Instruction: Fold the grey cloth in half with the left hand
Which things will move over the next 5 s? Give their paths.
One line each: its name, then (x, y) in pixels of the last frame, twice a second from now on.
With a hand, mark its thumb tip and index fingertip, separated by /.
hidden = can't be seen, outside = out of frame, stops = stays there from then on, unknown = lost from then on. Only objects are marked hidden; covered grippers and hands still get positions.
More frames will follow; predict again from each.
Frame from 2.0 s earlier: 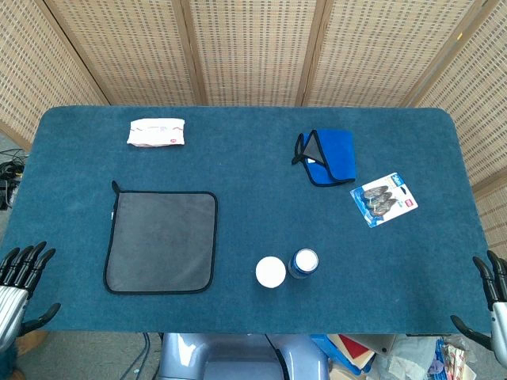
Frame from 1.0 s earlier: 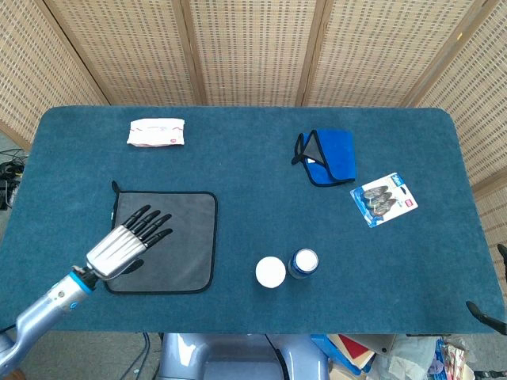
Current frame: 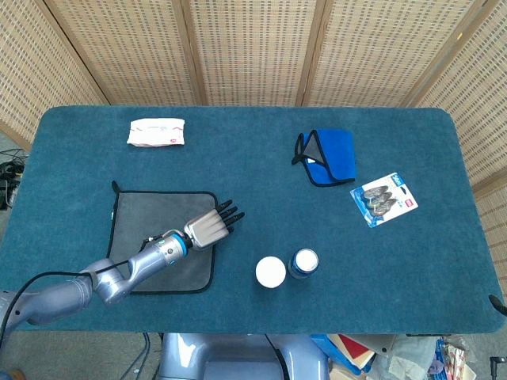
grey cloth with green underside: (162, 241) (161, 241) (161, 241) (160, 241) (158, 241) (152, 241) (144, 241) (139, 241) stops
left robot hand: (218, 237)/(232, 230) (216, 235)/(228, 230) (213, 233)/(221, 230) (210, 232)/(216, 229) (200, 230)/(206, 227) (174, 228)/(179, 224) (149, 228)/(153, 224) (137, 229)/(142, 225) (128, 227)/(133, 223) (124, 228)/(130, 222) (109, 239)/(138, 207)
right robot hand: (490, 296)/(505, 241) (491, 296)/(505, 240) (489, 297)/(505, 241) (488, 297)/(505, 241) (487, 298)/(505, 242) (484, 299)/(505, 243) (481, 301)/(505, 244) (480, 301)/(505, 245) stops

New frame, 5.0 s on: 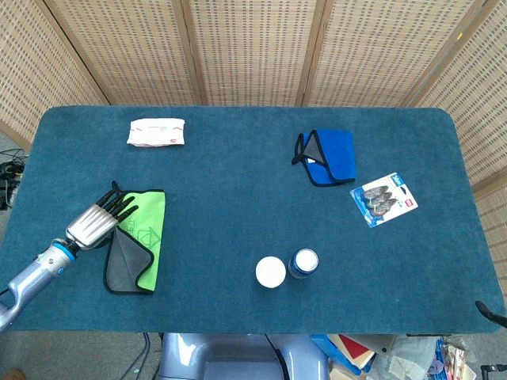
left robot hand: (109, 239)/(138, 207) (137, 258)/(157, 236) (141, 261)/(159, 242) (138, 263)/(155, 246) (141, 262)/(155, 250) (143, 260)/(152, 252) (139, 260)/(148, 253) (129, 265)/(138, 256) (112, 273)/(122, 262) (96, 279)/(116, 254) (95, 263)/(118, 229)

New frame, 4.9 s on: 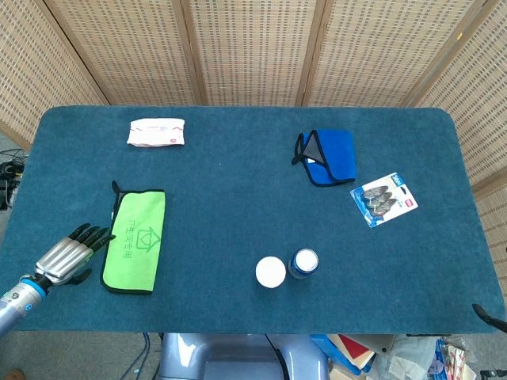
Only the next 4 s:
left robot hand: (90, 270)/(115, 236) (112, 236)/(130, 201) (116, 214)/(126, 188) (120, 204)/(127, 186) (123, 203)/(127, 191) (123, 201)/(125, 191) (121, 198)/(124, 178) (111, 193)/(114, 156) (99, 186)/(97, 141)

